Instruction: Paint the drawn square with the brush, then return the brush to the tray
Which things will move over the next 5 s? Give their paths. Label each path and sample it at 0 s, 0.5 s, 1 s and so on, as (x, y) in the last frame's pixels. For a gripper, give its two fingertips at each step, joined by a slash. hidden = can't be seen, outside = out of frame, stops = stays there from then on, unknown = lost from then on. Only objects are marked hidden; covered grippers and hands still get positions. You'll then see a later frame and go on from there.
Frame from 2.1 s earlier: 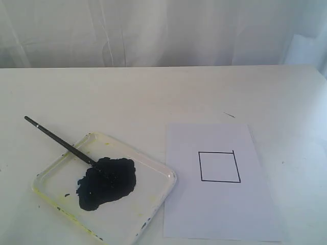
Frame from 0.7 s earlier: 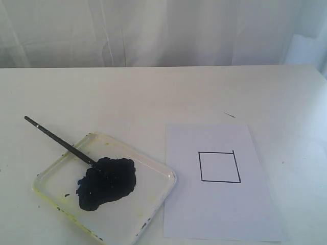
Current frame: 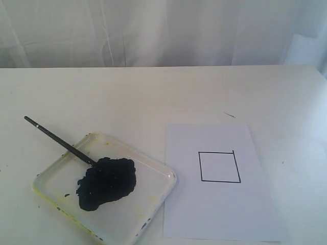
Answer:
robot's left gripper: outside outside outside outside (0, 119)/(10, 122) (17, 122)/(35, 131) (30, 112)/(43, 126) (34, 117)/(44, 132) (34, 117)/(41, 134) (41, 120)/(41, 140) (47, 115)/(47, 136)
robot's right gripper: outside (307, 75)/(311, 74) (251, 93)/(272, 89) (232, 104)/(253, 99) (230, 111)/(250, 106) (230, 121)/(250, 116) (229, 127)/(252, 119) (231, 130)/(253, 122) (228, 132)/(251, 125) stops

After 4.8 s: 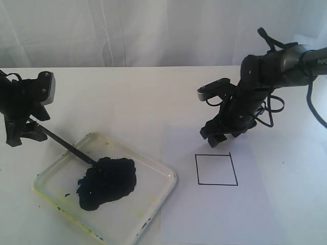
robot's left gripper: (46, 120)/(44, 141) (52, 125)/(49, 146) (55, 126)/(54, 147) (57, 132)/(55, 151) (57, 131)/(55, 149) (62, 130)/(59, 148) (62, 130)/(58, 149) (61, 132)/(57, 151) (60, 136)/(56, 148) (55, 134)/(49, 153) (56, 139)/(50, 155)

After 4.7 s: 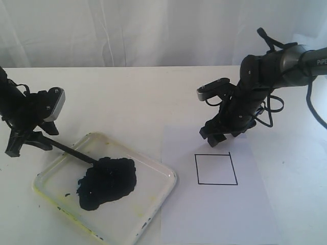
black paintbrush: (67, 150) (67, 147) (66, 145) (65, 144) (61, 136) (69, 142) (87, 145) (111, 147) (134, 150) (152, 152) (158, 149)
robot's left gripper: (55, 134)/(49, 151) (58, 139)/(52, 154) (58, 143)/(55, 150) (58, 143)/(55, 150) (51, 134)/(48, 142) (55, 139)/(52, 147) (72, 143)/(71, 150) (100, 152)/(99, 160) (125, 152)/(124, 160) (142, 148)/(142, 156) (147, 147)/(147, 154)

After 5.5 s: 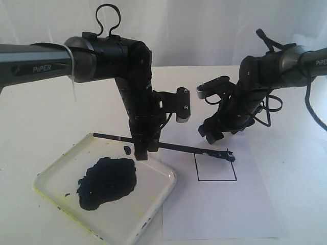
black paintbrush: (163, 145) (163, 146) (163, 142) (160, 141) (163, 145) (160, 145) (155, 144) (149, 143) (142, 141) (135, 140) (133, 144)
robot's left gripper: (154, 143)/(154, 151) (153, 143)/(152, 150) (155, 139)/(155, 146) (152, 139)/(152, 146) (153, 144)/(153, 152) (150, 142)/(150, 149) (144, 146)/(143, 153) (138, 145)/(137, 152) (134, 139)/(133, 146) (125, 136)/(125, 144) (124, 139)/(124, 147)

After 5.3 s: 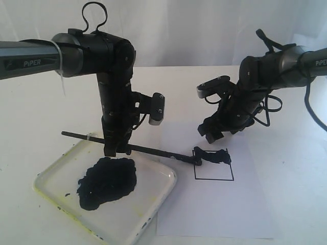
black paintbrush: (132, 147) (133, 145) (133, 142) (131, 147) (132, 151) (142, 151) (153, 147) (158, 149) (163, 151) (162, 152) (153, 152)
white paper with drawn square: (209, 180) (209, 180) (209, 180) (209, 180) (214, 180) (221, 179) (222, 179) (222, 179) (221, 179) (218, 178) (209, 177)
robot's left gripper: (122, 145)/(122, 152) (124, 143)/(124, 150) (125, 140)/(124, 148) (121, 145)/(121, 152) (123, 150)/(122, 157) (130, 142)/(129, 149) (146, 146)/(146, 153) (153, 145)/(153, 152) (156, 148)/(156, 155) (156, 146)/(157, 154) (144, 151)/(144, 158)

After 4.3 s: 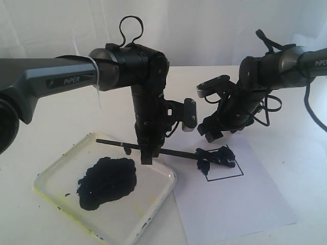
black paintbrush: (166, 152) (157, 152) (148, 152) (151, 152) (155, 151) (155, 148) (153, 149) (153, 153) (146, 149) (143, 146) (141, 144)
white paper with drawn square: (221, 179) (212, 178) (203, 177) (199, 177) (199, 177) (199, 177) (199, 177) (199, 177) (194, 175) stops
robot's left gripper: (154, 149)/(154, 156) (150, 150)/(150, 157) (136, 152)/(135, 159) (135, 145)/(135, 152) (146, 147)/(145, 154) (145, 144)/(144, 151) (140, 144)/(139, 152) (142, 149)/(141, 156) (132, 143)/(130, 150) (127, 136)/(124, 143) (125, 133)/(123, 141)

